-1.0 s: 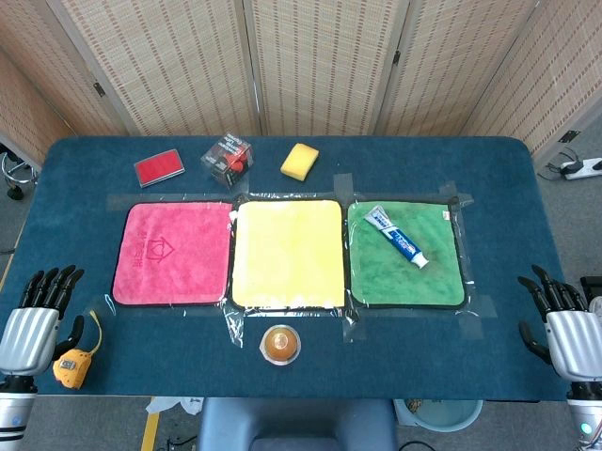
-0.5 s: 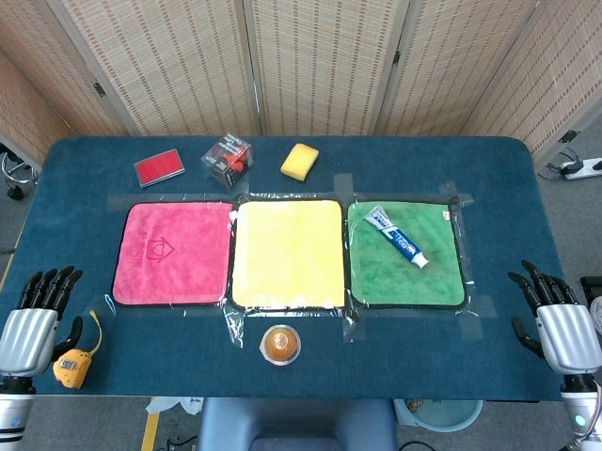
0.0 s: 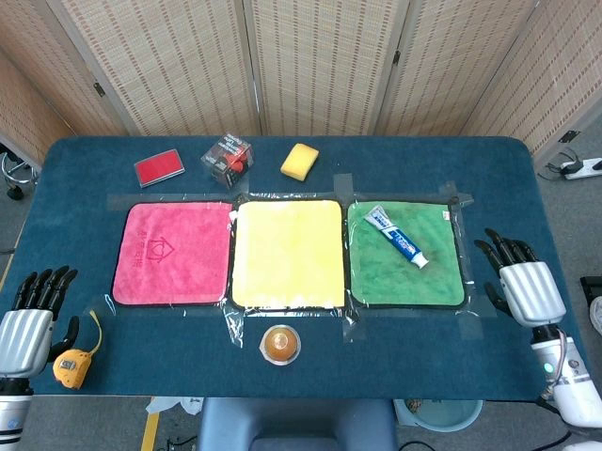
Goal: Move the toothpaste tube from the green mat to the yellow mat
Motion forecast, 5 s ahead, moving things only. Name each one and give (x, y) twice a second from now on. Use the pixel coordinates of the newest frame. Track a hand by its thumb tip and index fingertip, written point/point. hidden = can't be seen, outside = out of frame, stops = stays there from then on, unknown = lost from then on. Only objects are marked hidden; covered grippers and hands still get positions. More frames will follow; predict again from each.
blue and white toothpaste tube: (395, 236) (395, 236) (395, 236) (395, 236) (389, 240) (375, 250) (361, 261) (355, 264) (353, 264) (352, 263) (325, 245)
left robot hand: (75, 318)/(76, 271) (73, 320)/(74, 273) (71, 321)/(71, 274) (71, 322)/(71, 275) (71, 325)/(71, 278) (71, 326)/(72, 279) (74, 326)/(75, 279) (76, 327)/(77, 281) (74, 329)/(76, 283) (72, 331)/(73, 285) (69, 332)/(70, 286)
right robot hand: (487, 284)/(475, 241) (456, 266)/(441, 215) (437, 252)/(420, 197) (429, 246)/(411, 193) (416, 248)/(396, 196) (390, 254)/(366, 206) (386, 254)/(360, 204) (389, 267)/(362, 218) (392, 286)/(361, 239) (385, 292)/(352, 248) (344, 279)/(313, 235)

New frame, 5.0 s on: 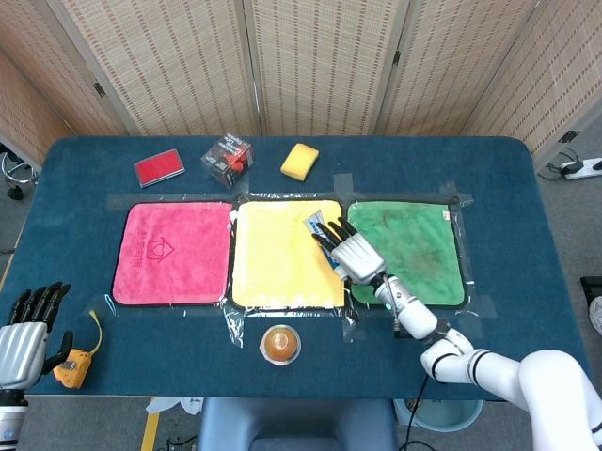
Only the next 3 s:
blue and white toothpaste tube: (325, 245) (324, 245) (322, 245) (312, 244) (294, 242) (300, 246) (310, 248)
left robot hand: (69, 332)/(70, 286) (70, 332)/(71, 285) (67, 331)/(68, 284) (62, 333)/(62, 286) (62, 332)/(61, 285) (67, 325)/(68, 278) (77, 319)/(78, 272)
right robot hand: (344, 279)/(313, 235) (353, 270)/(318, 224) (349, 260)/(317, 214) (316, 262)/(285, 220) (300, 263)/(266, 218) (355, 260)/(324, 210) (446, 276)/(428, 214)

